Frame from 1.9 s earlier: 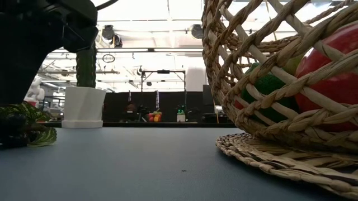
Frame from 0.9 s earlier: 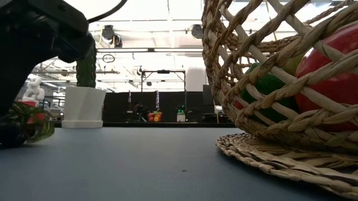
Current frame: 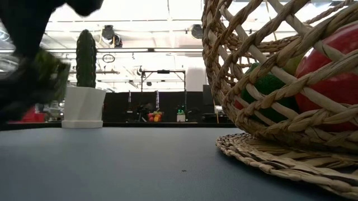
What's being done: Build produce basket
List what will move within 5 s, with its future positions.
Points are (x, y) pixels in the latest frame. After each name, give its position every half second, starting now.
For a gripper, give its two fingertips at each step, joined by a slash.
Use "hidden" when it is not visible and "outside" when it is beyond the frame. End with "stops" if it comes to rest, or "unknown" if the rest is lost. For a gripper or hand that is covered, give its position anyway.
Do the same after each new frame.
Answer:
dark grape bunch: (22, 88) (69, 31) (135, 6) (101, 2) hidden hidden hidden hidden hidden hidden hidden
robot's left gripper: (23, 63)/(23, 63) outside outside outside outside outside outside outside outside outside outside

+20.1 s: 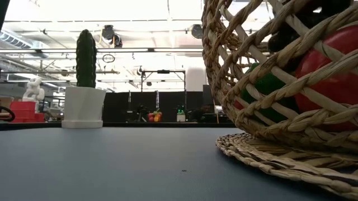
dark grape bunch: (309, 22) (308, 29) (308, 30) stops
robot's left gripper: outside outside outside outside outside outside outside outside (167, 6)/(167, 5) (168, 5)/(168, 4) outside

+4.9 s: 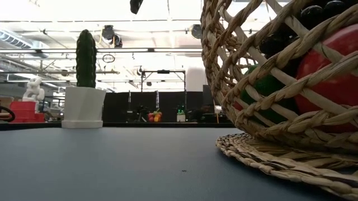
woven wicker basket: (295, 68) (294, 69) (293, 70) (294, 69) (293, 68) (291, 68) (290, 68) (290, 68) (289, 69) stops
robot's left gripper: outside outside outside outside outside outside outside outside (170, 1)/(170, 0) (172, 1)/(172, 1) (169, 7)/(169, 6)
robot's right gripper: outside (294, 15)/(294, 15) (300, 38)/(300, 38) (306, 41)/(306, 41) (301, 51)/(301, 51) (287, 26)/(287, 26) (275, 30)/(275, 30) (272, 47)/(272, 47) (276, 60)/(276, 60) (277, 65)/(277, 65) (286, 69)/(286, 69)

